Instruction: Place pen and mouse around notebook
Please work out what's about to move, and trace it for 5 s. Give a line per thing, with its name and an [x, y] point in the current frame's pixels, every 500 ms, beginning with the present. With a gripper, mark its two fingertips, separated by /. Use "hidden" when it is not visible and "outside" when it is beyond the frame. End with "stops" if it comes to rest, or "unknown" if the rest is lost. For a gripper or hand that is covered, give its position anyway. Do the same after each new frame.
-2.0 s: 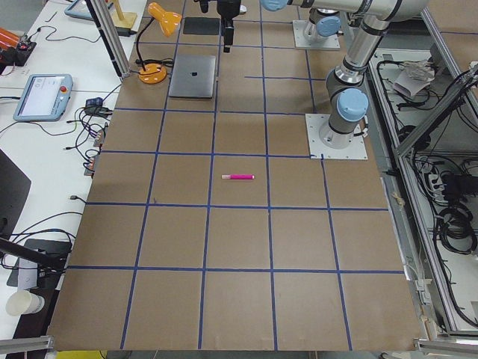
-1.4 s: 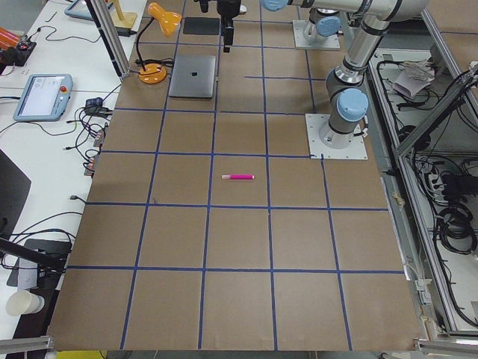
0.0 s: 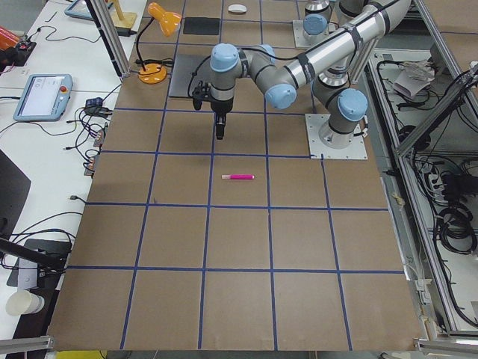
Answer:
pink pen: [238, 177] [238, 177] [238, 177] [238, 176] [236, 169] [235, 161] [232, 146] [235, 114] [237, 90] [237, 81] [236, 75]
white computer mouse: [238, 9] [238, 9] [238, 9] [238, 9] [238, 9] [238, 9] [238, 9] [224, 8] [212, 10] [207, 18] [203, 23]
right gripper: [220, 140]/[220, 135] [227, 159]/[228, 154] [233, 176]/[234, 170] [235, 181]/[236, 175] [236, 172]/[235, 168] [236, 164]/[234, 160] [235, 148]/[232, 145] [237, 116]/[234, 114] [239, 90]/[236, 89] [238, 81]/[235, 80] [238, 73]/[234, 73]
left gripper: outside outside outside [235, 8]/[235, 3] [236, 9]/[235, 4] [236, 10]/[236, 5] [236, 10]/[236, 5] [223, 11]/[223, 5] [211, 14]/[211, 7] [206, 20]/[206, 14] [203, 22]/[203, 16]

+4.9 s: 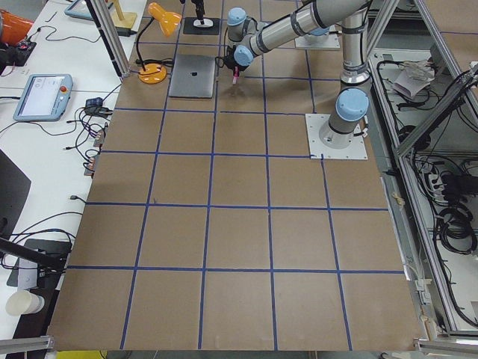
right gripper: [238, 75]/[234, 74] [240, 70]/[235, 69] [242, 64]/[237, 64] [235, 62]/[235, 58] [231, 59]/[232, 55] [231, 57]/[232, 53] stops
left gripper: [202, 24]/[202, 19] [206, 16]/[206, 11] [210, 7]/[210, 3] outside outside outside outside outside outside outside outside

